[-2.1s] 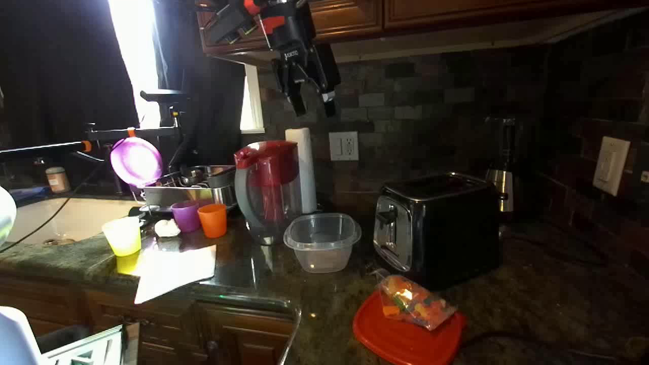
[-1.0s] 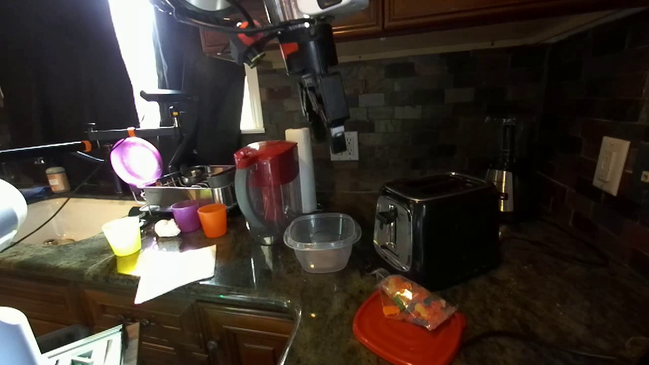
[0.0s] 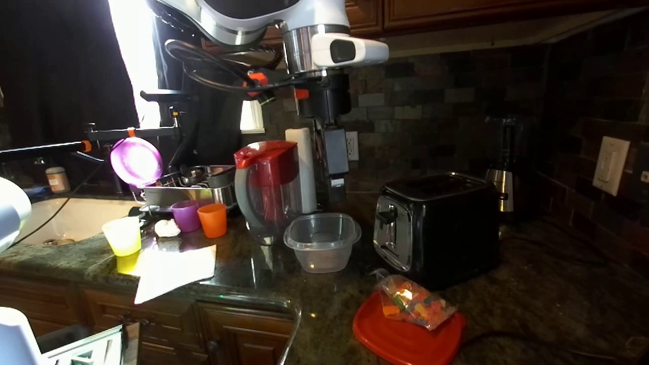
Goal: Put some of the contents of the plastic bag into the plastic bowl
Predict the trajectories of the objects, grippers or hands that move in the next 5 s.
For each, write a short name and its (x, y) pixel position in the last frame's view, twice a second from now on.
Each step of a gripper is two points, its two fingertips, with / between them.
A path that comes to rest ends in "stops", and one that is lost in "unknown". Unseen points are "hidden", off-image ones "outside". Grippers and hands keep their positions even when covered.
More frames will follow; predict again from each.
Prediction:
gripper: (340, 202)/(330, 184) (351, 230)/(346, 206) (382, 257)/(378, 226) (401, 275)/(404, 241) (415, 293)/(424, 258) (418, 306)/(433, 272) (417, 315)/(433, 282) (416, 315)/(432, 284) (419, 311)/(428, 292) (424, 301)/(427, 295) (416, 297)/(418, 293)

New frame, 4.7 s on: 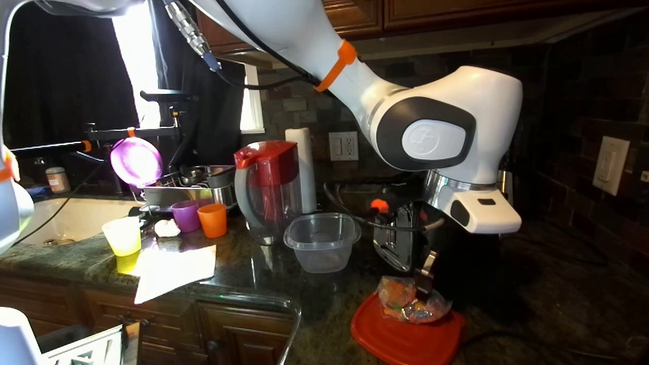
clear plastic bag of colorful pieces: (413, 300) (403, 294) (373, 263) (342, 230) (325, 206) (322, 200) (322, 197) (321, 194) (318, 191) (317, 189) (316, 186)
small orange piece: hidden hidden hidden hidden (313, 217) (314, 215) (315, 212) (315, 209) (314, 207) (318, 221) (323, 241)
gripper: (422, 300)/(424, 296) (414, 293)/(416, 289) (392, 268)/(394, 265) (355, 226)/(356, 223) (335, 197)/(335, 194) (325, 191)/(326, 188) (332, 189)/(332, 186) (330, 185)/(330, 182) (327, 182)/(327, 178) (327, 176)/(326, 173) (325, 171)/(325, 168)

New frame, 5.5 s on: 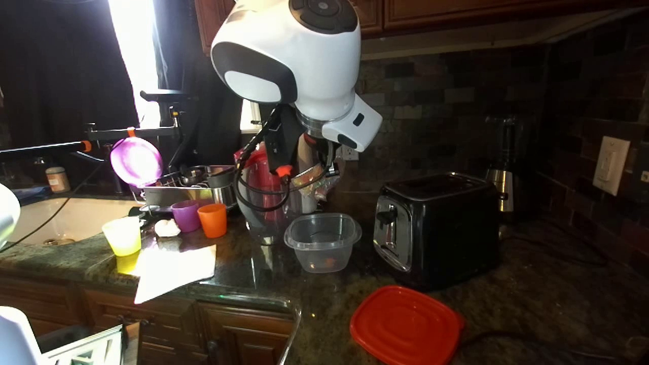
clear plastic bag of colorful pieces: (315, 184) (315, 184) (315, 183) (315, 183) (315, 181) (314, 178) (317, 190) (319, 204) (328, 222) (347, 245) (374, 269)
gripper: (325, 170)/(324, 167) (329, 169)/(328, 166) (325, 169)/(324, 165) (325, 169)/(324, 165) (324, 168)/(323, 165) (322, 165)/(322, 162) (326, 174)/(327, 171) (327, 196)/(329, 193) (334, 212)/(337, 209) (355, 237)/(358, 233) (383, 261)/(387, 257)

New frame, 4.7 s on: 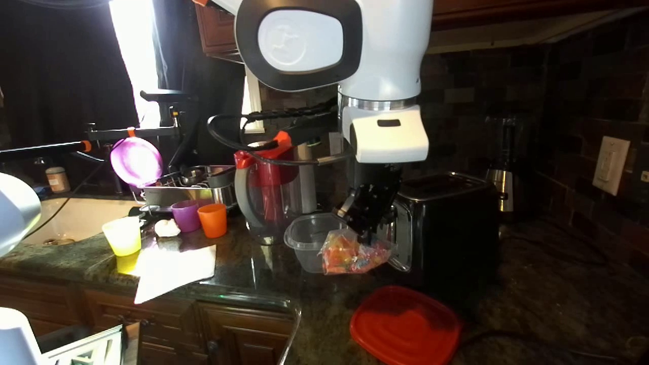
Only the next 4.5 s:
clear plastic bag of colorful pieces: (354, 252) (383, 278) (398, 294) (408, 307) (414, 315) stops
gripper: (364, 245)/(367, 242) (393, 270)/(396, 267) (410, 292)/(414, 288) (416, 301)/(420, 298) (413, 304)/(431, 285) (419, 299)/(439, 264) (421, 281)/(421, 249) (413, 257)/(403, 233) (394, 238)/(384, 218) (379, 221)/(371, 205)

